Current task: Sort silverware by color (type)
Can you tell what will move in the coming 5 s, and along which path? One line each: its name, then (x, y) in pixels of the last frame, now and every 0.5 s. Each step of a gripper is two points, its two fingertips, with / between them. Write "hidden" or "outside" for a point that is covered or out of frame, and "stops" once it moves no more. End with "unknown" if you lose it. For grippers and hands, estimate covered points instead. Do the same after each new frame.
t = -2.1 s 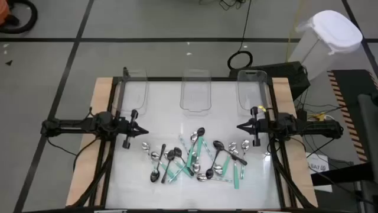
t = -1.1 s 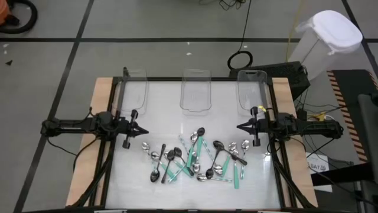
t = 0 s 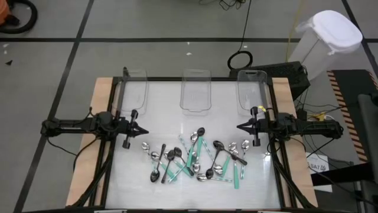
robot's left gripper: (149, 133)/(149, 133) (149, 133)/(149, 133) (149, 132)/(149, 132) (149, 132)/(149, 132) (149, 132)/(149, 132) (149, 132)/(149, 132) (149, 132)/(149, 132) (150, 128)/(150, 128) (150, 131)/(150, 131) (149, 124)/(149, 124) (162, 139)/(162, 139)
robot's right gripper: (236, 128)/(236, 128) (236, 128)/(236, 128) (236, 128)/(236, 128) (238, 126)/(238, 125) (236, 122)/(236, 122) (227, 122)/(227, 122) (217, 127)/(217, 127) (214, 148)/(214, 148) (213, 162)/(213, 162) (214, 161)/(214, 161) (214, 158)/(214, 158)

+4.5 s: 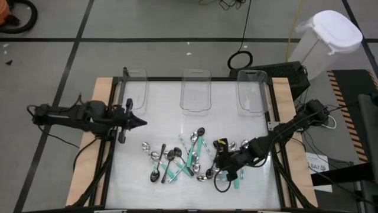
black spoon: (213, 164) (213, 164) (213, 164) (213, 164) (213, 164) (213, 164) (212, 163) (212, 161) (212, 159) (214, 158) (211, 148)
robot's left gripper: (149, 124)/(149, 124) (162, 139)/(162, 139) (181, 157)/(181, 157) (192, 159)/(192, 159) (194, 163)/(194, 163) stops
robot's right gripper: (214, 161)/(214, 161) (214, 158)/(214, 158) (214, 158)/(214, 158) (217, 159)/(216, 156) (218, 162)/(214, 155) (217, 159)/(213, 153) (215, 157)/(214, 155) (215, 156)/(215, 155) (216, 156)/(215, 155) (220, 158)/(220, 157) (214, 149)/(214, 148)

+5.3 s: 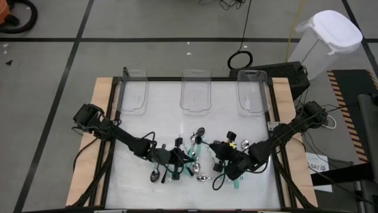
black spoon: (208, 144) (204, 146) (204, 144) (205, 144) (211, 143) (219, 140) (218, 133) (215, 128) stops
robot's left gripper: (195, 160)/(195, 161) (195, 151)/(196, 158) (204, 148)/(207, 155) (204, 142)/(209, 147) (206, 144)/(210, 150) (178, 122)/(184, 128) (196, 139)/(200, 146) (211, 131)/(216, 136) (211, 125)/(216, 130) (214, 128)/(219, 133) (215, 127)/(220, 133)
robot's right gripper: (209, 145)/(210, 144) (206, 147)/(206, 146) (205, 144)/(205, 143) (205, 144)/(205, 143) (214, 144)/(214, 143) (222, 140)/(223, 139) (218, 133)/(218, 132) (214, 128)/(214, 127) stops

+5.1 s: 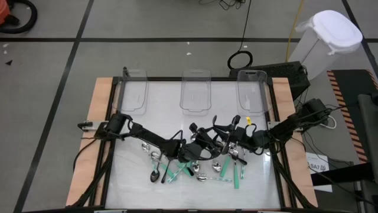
black spoon: (213, 128) (213, 129) (213, 134) (216, 139) (219, 143) (219, 144) (220, 144) (224, 141) (231, 123) (239, 105) (246, 91)
robot's left gripper: (215, 126)/(220, 132) (216, 128)/(218, 129) (216, 131)/(216, 131) (217, 137)/(217, 138) (223, 147)/(223, 147) (223, 149)/(223, 150) (223, 149)/(223, 149) (221, 147)/(222, 150) (212, 144)/(214, 150) (205, 138)/(206, 145) (201, 138)/(202, 144)
robot's right gripper: (212, 127)/(213, 126) (212, 127)/(213, 126) (212, 130)/(213, 126) (215, 138)/(216, 132) (219, 146)/(218, 140) (222, 148)/(221, 142) (222, 145)/(222, 145) (222, 144)/(222, 144) (222, 136)/(222, 136) (232, 107)/(232, 107) (244, 90)/(244, 90)

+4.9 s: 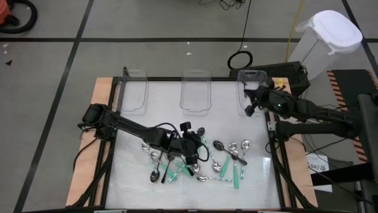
black spoon: (245, 91) (247, 91) (249, 92) (252, 95) (252, 96) (254, 97) stops
robot's left gripper: (201, 138)/(202, 144) (201, 140)/(202, 146) (202, 140)/(204, 147) (202, 141)/(203, 147) (202, 141)/(203, 147) (202, 141)/(203, 147) (202, 141)/(203, 147) (202, 140)/(203, 147) (202, 140)/(203, 147) (199, 140)/(200, 146) (194, 151)/(196, 156)
robot's right gripper: (244, 90)/(244, 90) (248, 88)/(248, 88) (247, 90)/(247, 90) (243, 95)/(243, 95) (244, 95)/(244, 95) (244, 95)/(247, 94) (243, 93)/(246, 91) (237, 112)/(238, 109) (226, 132)/(227, 128) (223, 144)/(224, 140) (224, 151)/(224, 147)

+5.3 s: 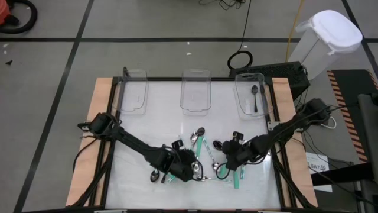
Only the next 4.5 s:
black spoon: (229, 152) (229, 152) (229, 152) (228, 153) (225, 149) (220, 142) (220, 141) (218, 144) (212, 148) (210, 149)
robot's left gripper: (192, 155)/(194, 160) (191, 156)/(194, 162) (194, 157)/(196, 163) (196, 158)/(198, 164) (196, 157)/(198, 163) (199, 157)/(201, 163) (195, 148)/(198, 154) (209, 152)/(212, 158) (212, 150)/(219, 160) (217, 150)/(223, 161)
robot's right gripper: (224, 152)/(225, 148) (225, 153)/(227, 149) (228, 151)/(229, 148) (226, 151)/(226, 150) (223, 148)/(223, 147) (216, 140)/(216, 139) (216, 139)/(217, 138) (218, 140)/(218, 140) (212, 146)/(212, 145) (211, 148)/(211, 147)

